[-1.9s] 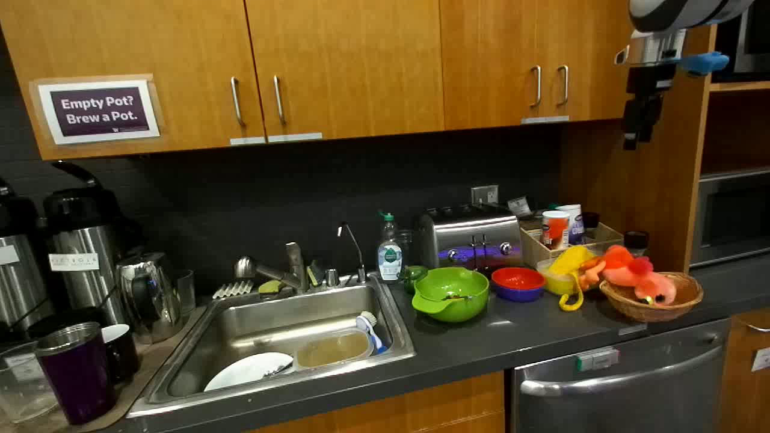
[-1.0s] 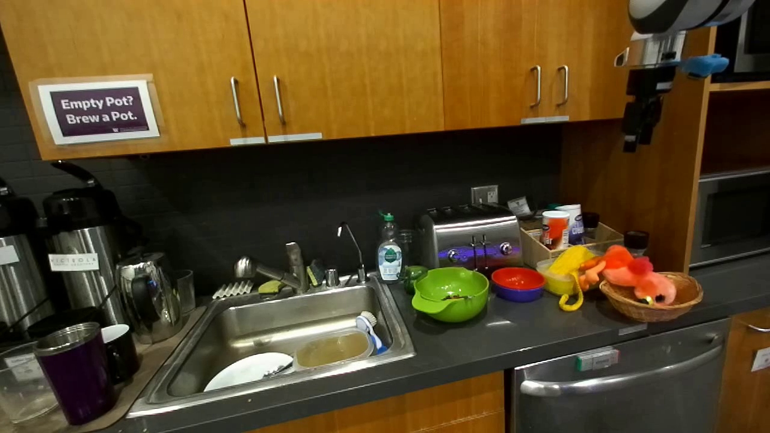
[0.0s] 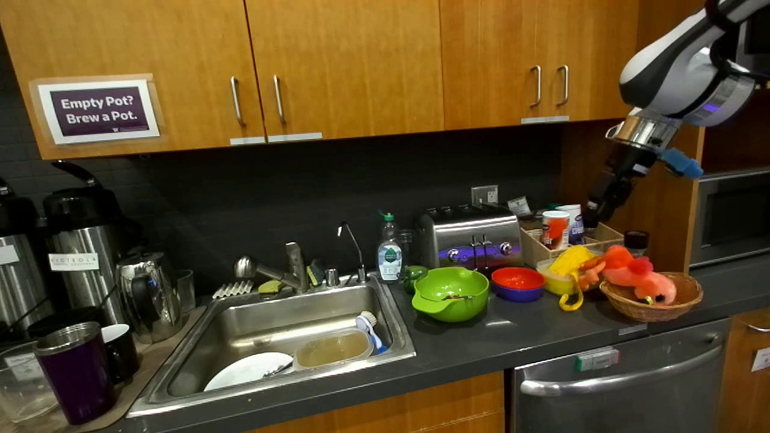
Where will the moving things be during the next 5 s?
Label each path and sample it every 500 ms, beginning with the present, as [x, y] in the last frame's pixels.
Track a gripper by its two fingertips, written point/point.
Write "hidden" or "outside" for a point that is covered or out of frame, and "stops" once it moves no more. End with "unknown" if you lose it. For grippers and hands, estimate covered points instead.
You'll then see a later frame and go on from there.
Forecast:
gripper: [602, 220]/[588, 219] [573, 242]/[563, 235] [570, 245]/[560, 237] [569, 249]/[559, 240] [550, 267]/[541, 256] [521, 277]/[514, 267] [506, 282]/[499, 269] [506, 283]/[496, 266] [499, 292]/[491, 267] [497, 301]/[487, 273] [495, 306]/[485, 277]

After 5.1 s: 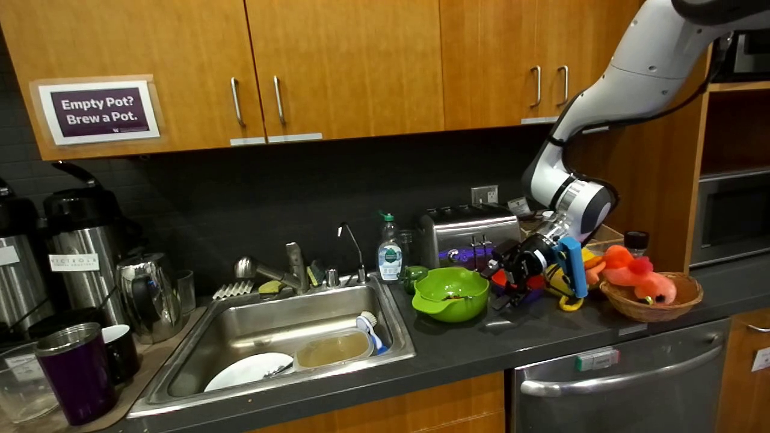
gripper: [494, 308]/[484, 278] [484, 307]/[476, 277] [480, 308]/[472, 278] [478, 308]/[470, 278] [472, 307]/[465, 276] [472, 307]/[465, 276] [467, 302]/[463, 287] [464, 295]/[464, 295] [463, 294]/[463, 294] [459, 292]/[457, 285] [460, 288]/[455, 264]

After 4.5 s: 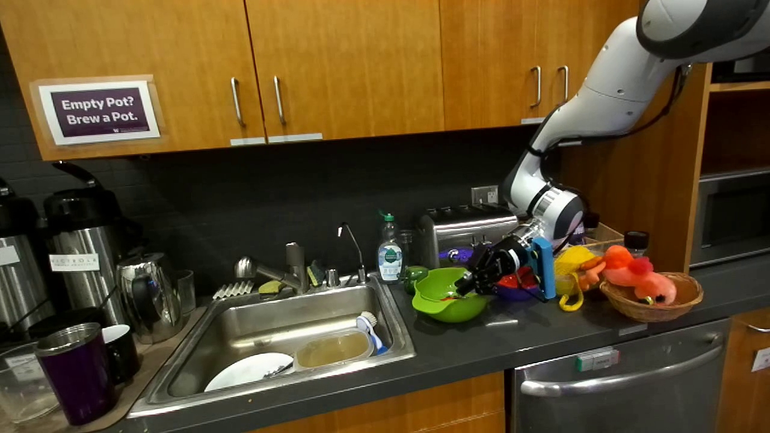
gripper: [459, 292]/[458, 287] [459, 288]/[454, 265] [468, 293]/[457, 263] [464, 299]/[452, 271] [464, 291]/[452, 265] [466, 285]/[454, 259] [472, 288]/[458, 264] [472, 292]/[456, 273] [469, 295]/[451, 283] [467, 293]/[450, 286] [473, 294]/[455, 293]

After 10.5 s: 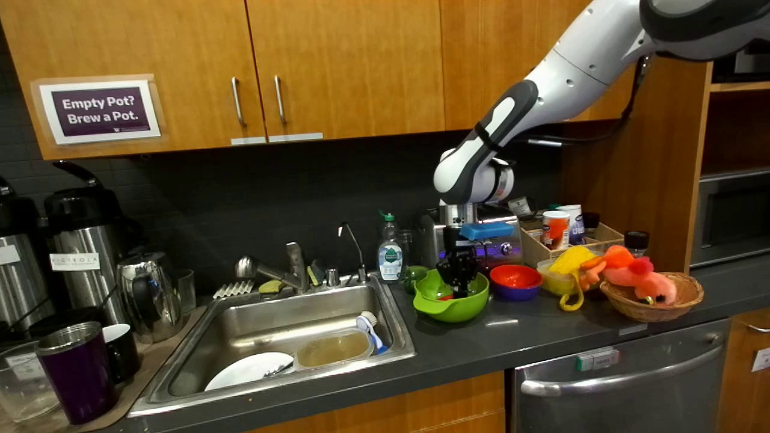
small red measuring cup: [449, 301] [445, 295] [442, 284] [444, 268] [459, 264] [480, 261] [501, 259] [521, 257] [526, 257] [529, 257] [533, 257]
gripper: [463, 298]/[459, 300] [459, 292]/[454, 293] [456, 281]/[451, 282] [458, 266]/[454, 267] [474, 262]/[469, 263] [494, 260]/[489, 261] [518, 262]/[512, 262] [539, 260]/[533, 261] [550, 259]/[545, 260] [554, 258]/[550, 261] [552, 253]/[549, 256]

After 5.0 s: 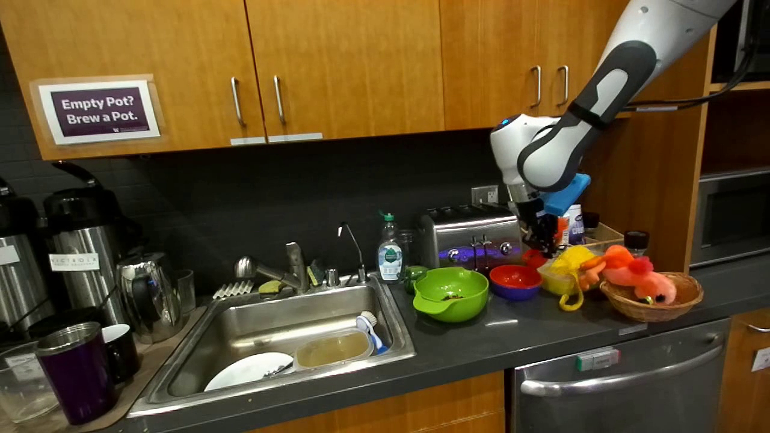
gripper: [552, 253]/[549, 256] [557, 249]/[555, 254] [548, 250]/[547, 255] [544, 248]/[543, 253] [541, 242]/[541, 247] [535, 242]/[535, 247] [545, 245]/[547, 250] [548, 243]/[550, 248] [545, 244]/[547, 250] [537, 243]/[539, 248] [534, 240]/[536, 245]

